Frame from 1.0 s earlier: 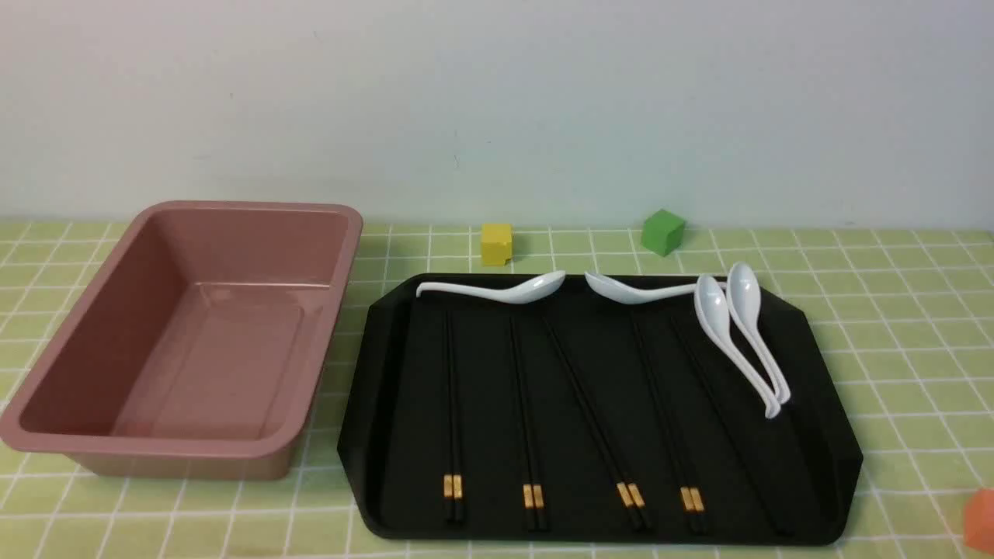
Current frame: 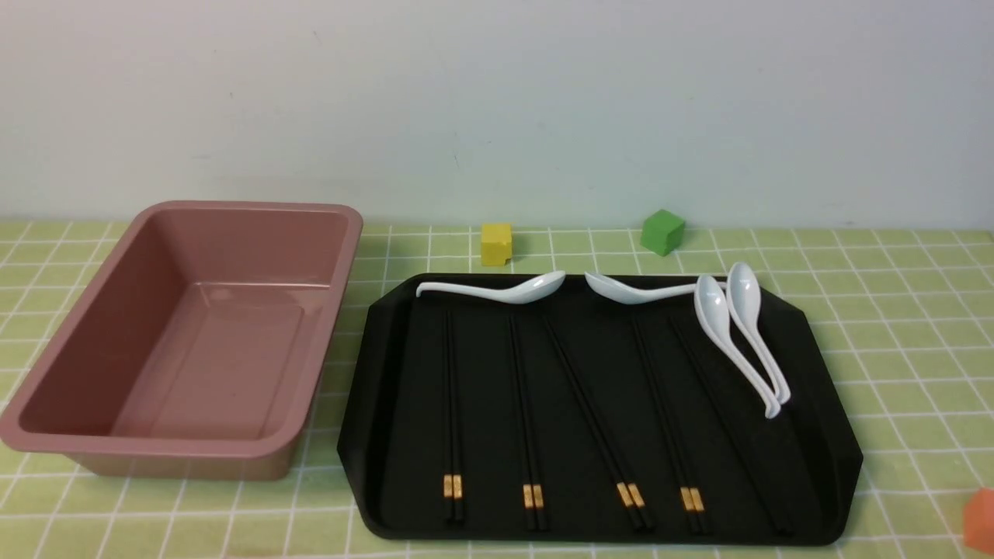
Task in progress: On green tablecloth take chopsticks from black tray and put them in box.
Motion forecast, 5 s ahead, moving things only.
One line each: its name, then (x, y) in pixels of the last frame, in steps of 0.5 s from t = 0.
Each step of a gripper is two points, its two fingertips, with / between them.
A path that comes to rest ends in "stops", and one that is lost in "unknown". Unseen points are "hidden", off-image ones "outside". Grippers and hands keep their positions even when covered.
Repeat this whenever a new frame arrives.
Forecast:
black chopstick with gold band: (450, 416) (450, 416) (450, 416) (450, 416) (450, 416) (451, 416) (454, 416) (423, 286) (352, 296) (273, 350) (225, 382)
black chopstick with gold band: (455, 416) (455, 416) (455, 416) (455, 416) (455, 416) (456, 416) (462, 416) (431, 286) (371, 292) (307, 342) (269, 371)
robot's left gripper: outside outside outside (252, 521)/(252, 521) (409, 481)/(421, 479) (436, 439)/(477, 436) (440, 454)/(474, 453) (466, 332)/(483, 328) (232, 319)/(249, 314) (245, 369)/(267, 364) (213, 280)/(213, 280)

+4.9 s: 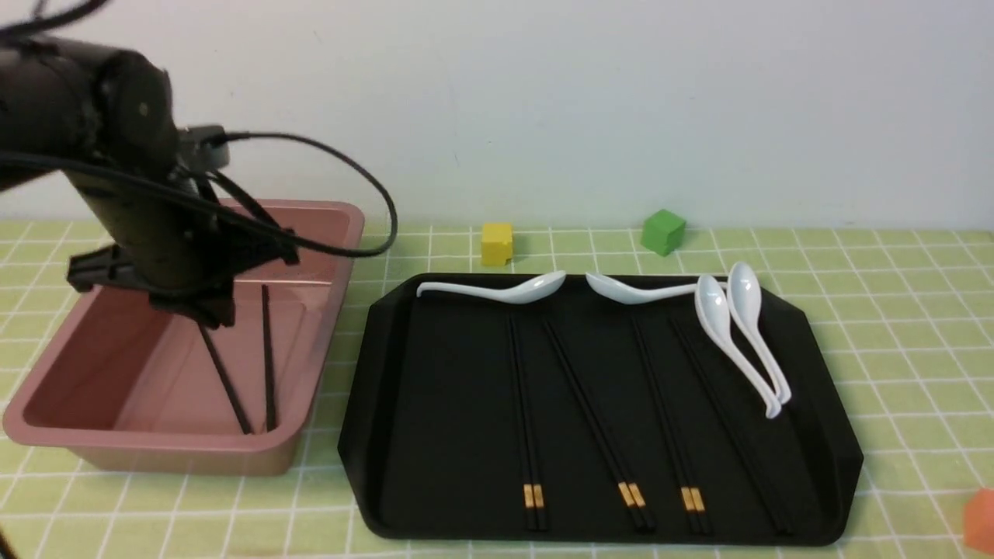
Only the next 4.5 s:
robot's left gripper: (226, 307)/(233, 305) (186, 415)/(186, 415) (165, 429)/(165, 429) (158, 429)/(158, 429) (65, 546)/(65, 546) outside stops

